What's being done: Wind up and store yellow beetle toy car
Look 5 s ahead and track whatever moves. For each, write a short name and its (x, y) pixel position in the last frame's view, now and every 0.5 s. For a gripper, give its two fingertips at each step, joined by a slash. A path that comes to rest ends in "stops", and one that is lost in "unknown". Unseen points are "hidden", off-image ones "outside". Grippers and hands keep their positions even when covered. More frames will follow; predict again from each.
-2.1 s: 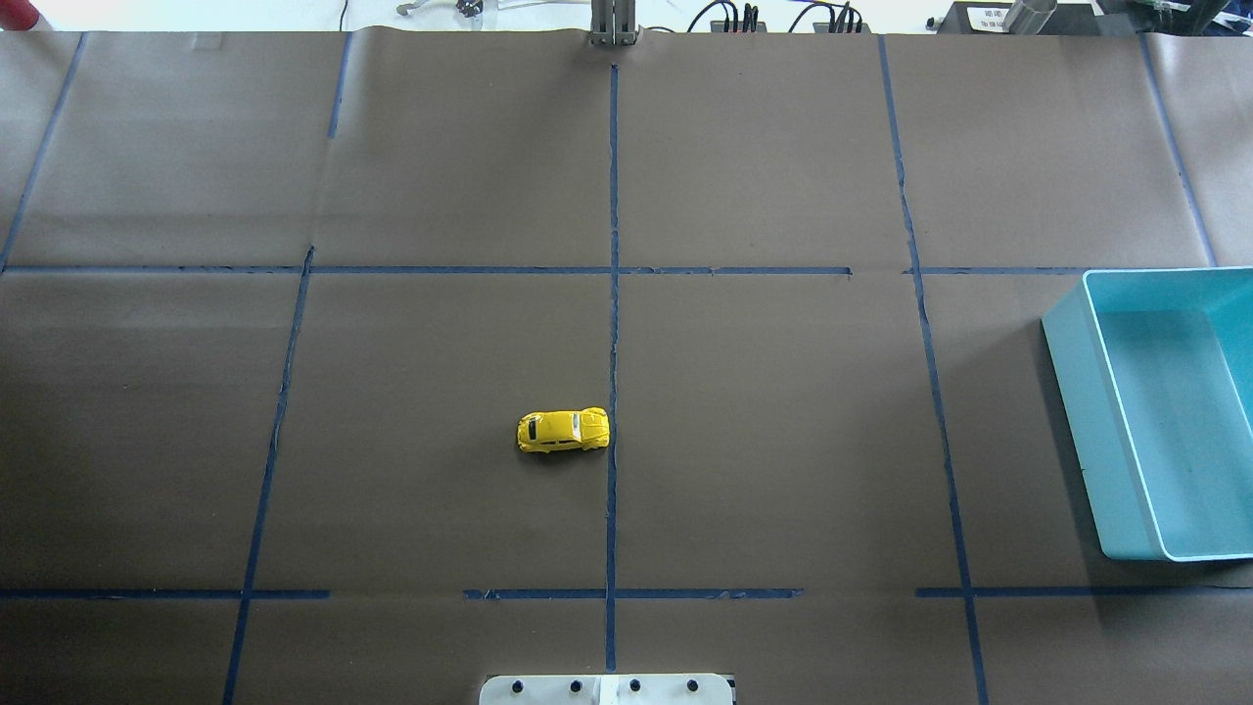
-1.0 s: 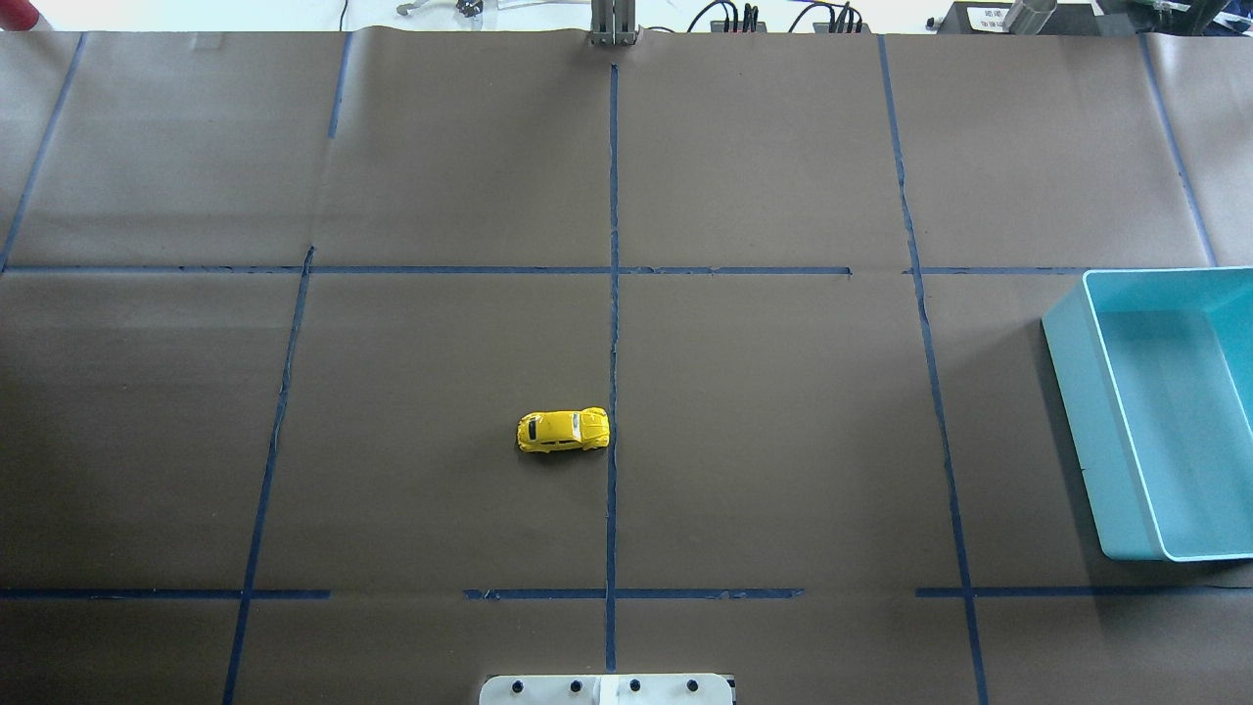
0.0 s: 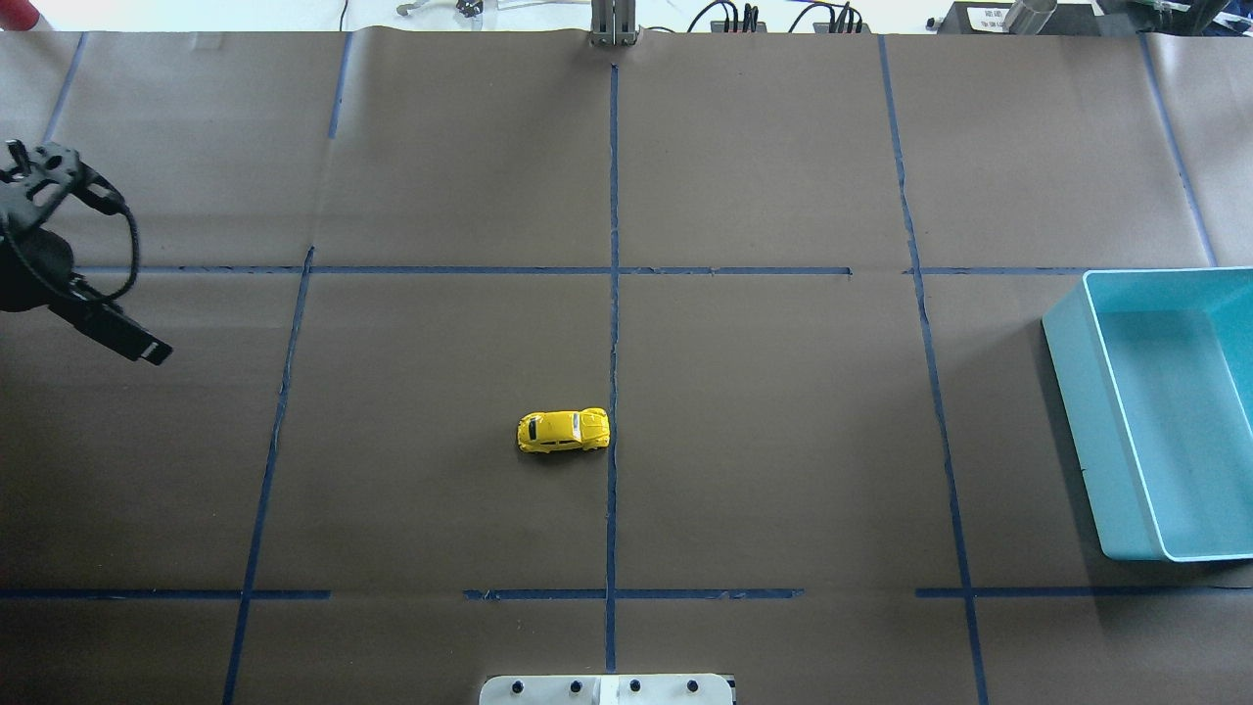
robot's left gripper: (74, 308)/(128, 348) (325, 391)/(355, 449) (472, 406)/(501, 470) (577, 375)/(611, 436) (600, 353)/(604, 426) (598, 362)/(587, 436) (602, 389)/(588, 460) (598, 391)/(587, 461) (594, 395)/(586, 465) (589, 398)/(583, 468) (580, 415)/(577, 454)

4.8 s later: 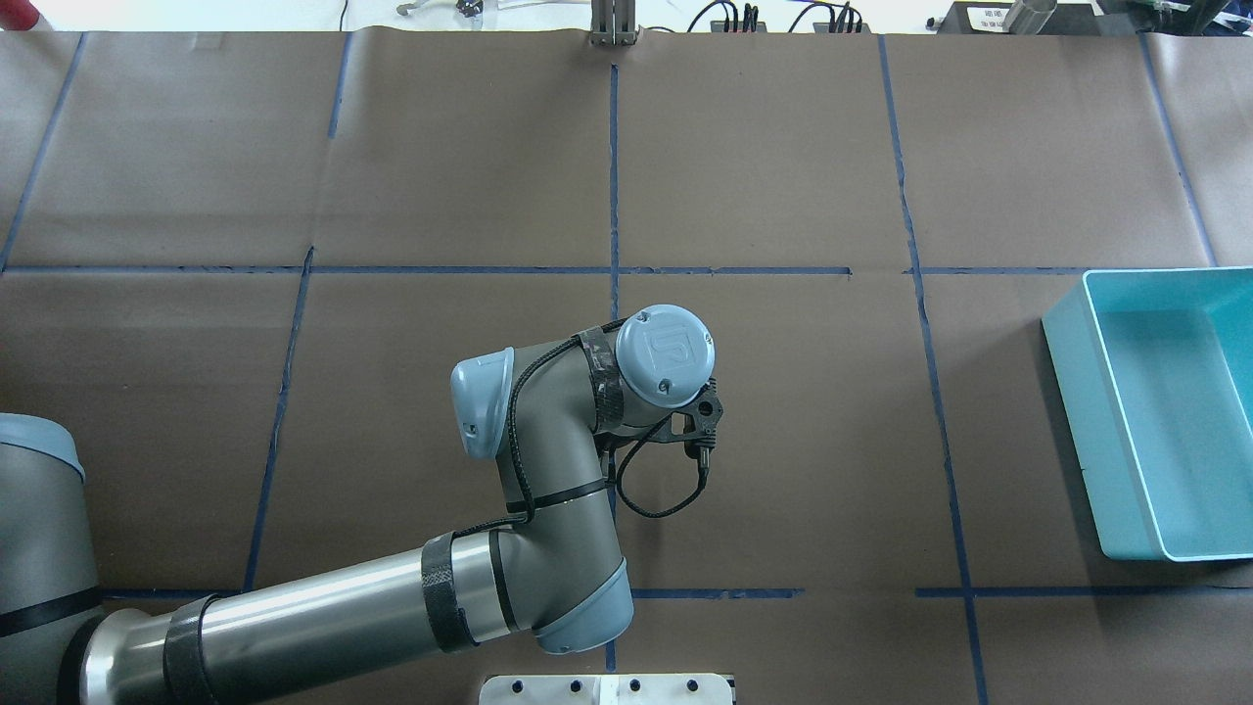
yellow beetle toy car: hidden (556, 407) (558, 392) (576, 383) (601, 385) (612, 386) (610, 387) (608, 388) (604, 388) (597, 388) (589, 389)
robot's left gripper: (585, 401)/(580, 467) (576, 408)/(572, 448) (580, 359)/(578, 399) (623, 347)/(621, 386) (634, 361)/(633, 400) (632, 362)/(631, 401) (630, 364)/(630, 402) (627, 365)/(626, 403) (625, 365)/(624, 403) (619, 366)/(618, 404) (609, 368)/(608, 406)

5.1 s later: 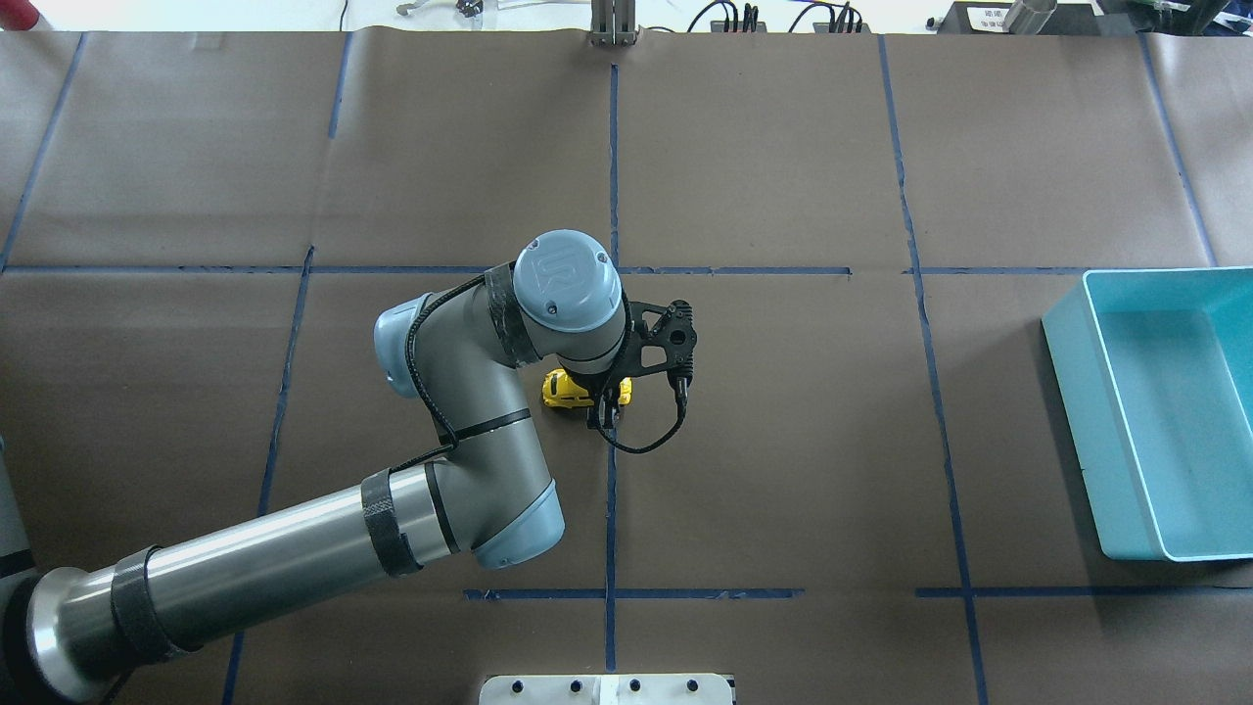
yellow beetle toy car: (587, 390) (574, 390) (560, 391) (547, 390) (535, 392) (518, 392) (501, 393) (486, 394) (480, 396) (527, 396) (717, 399)
robot's left gripper: (608, 368)/(606, 406) (597, 369)/(596, 407) (583, 371)/(581, 409) (571, 368)/(570, 406) (560, 370)/(558, 407) (544, 370)/(542, 408) (526, 368)/(524, 406) (511, 372)/(509, 410) (502, 374)/(500, 412) (504, 368)/(501, 414) (502, 352)/(498, 421)

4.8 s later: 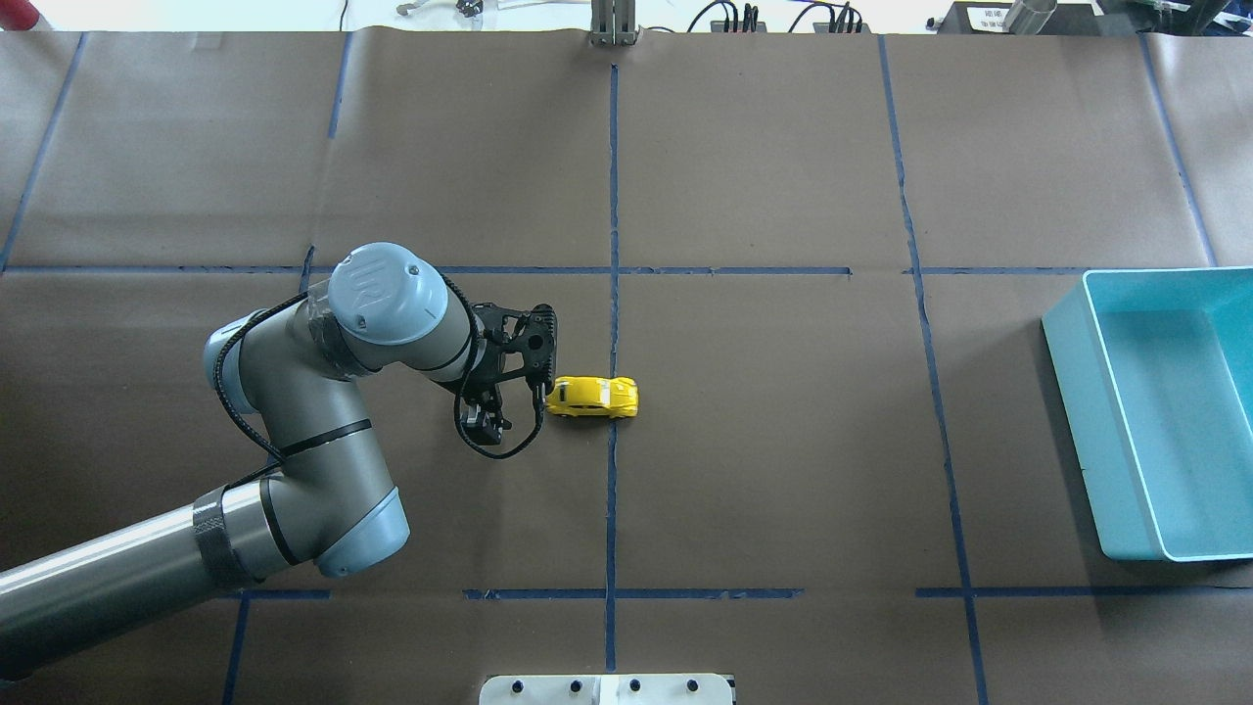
yellow beetle toy car: (591, 398) (891, 400) (1004, 403) stops
robot's left gripper: (503, 353)/(499, 422) (502, 351)/(498, 420) (502, 351)/(498, 420) (496, 342)/(493, 412) (425, 312)/(424, 382) (273, 286)/(281, 349) (45, 281)/(71, 333) outside outside outside outside
robot's right gripper: outside outside outside outside outside outside outside (1192, 294)/outside (1051, 351)/(1094, 298) (1003, 402)/(1012, 330) (984, 417)/(983, 344)

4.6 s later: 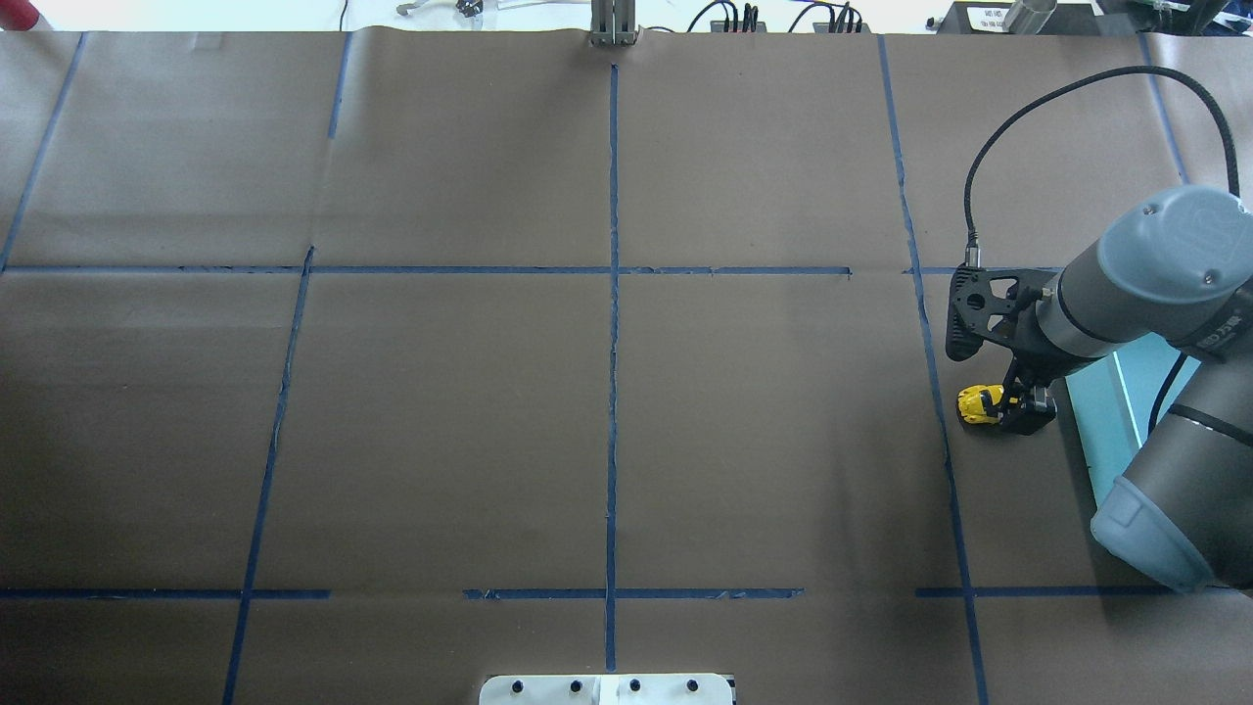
yellow beetle toy car: (1004, 403) (1004, 403) (1004, 403) (1004, 404) (1004, 406) (1001, 403) (1062, 382) (1175, 376) (1235, 404) (1236, 422) (1209, 426)
robot's right gripper: (992, 408)/(998, 335) (986, 420)/(982, 348) (991, 432)/(985, 362) (992, 442)/(986, 373) (994, 445)/(988, 378) (986, 427)/(984, 394) (1018, 396)/(1017, 358) (1173, 395)/(1168, 354) (1237, 424)/(1226, 386) (1234, 442)/(1223, 406) (1201, 446)/(1191, 412)

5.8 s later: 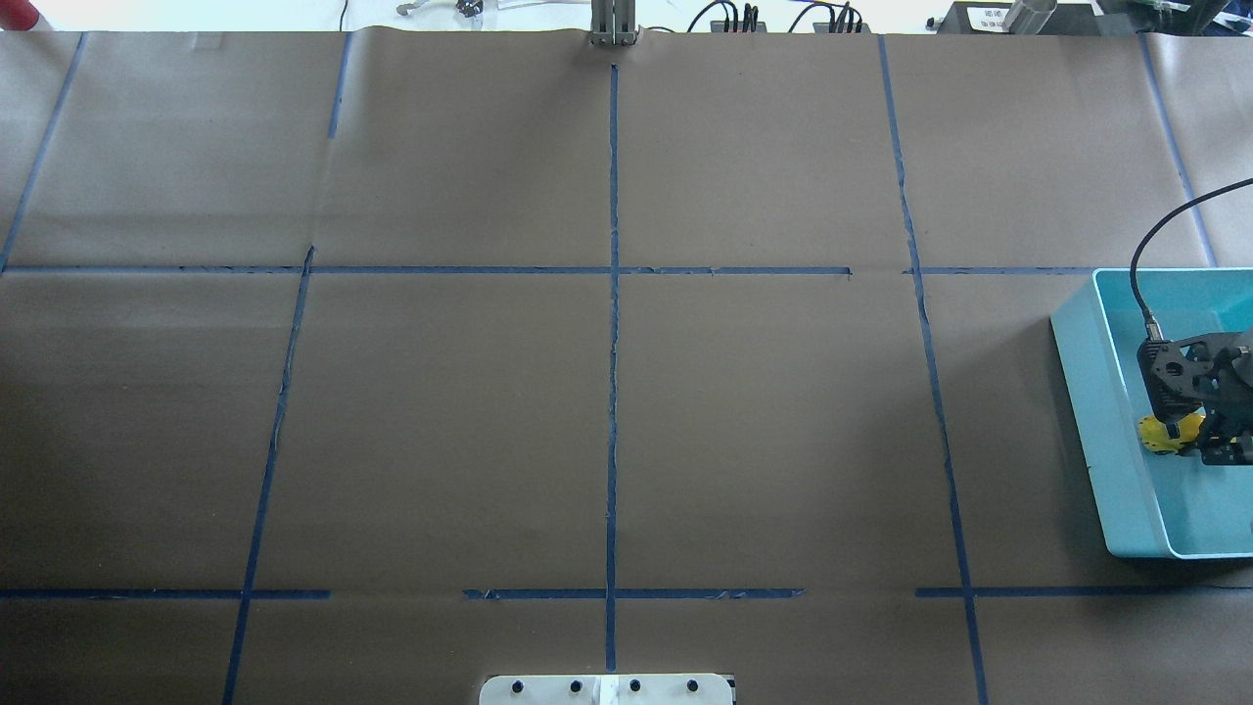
robot's right gripper: (1174, 451)/(1163, 417) (1173, 454)/(1162, 416) (1174, 459)/(1153, 389) (1238, 442)/(1225, 364) outside outside outside outside outside outside outside

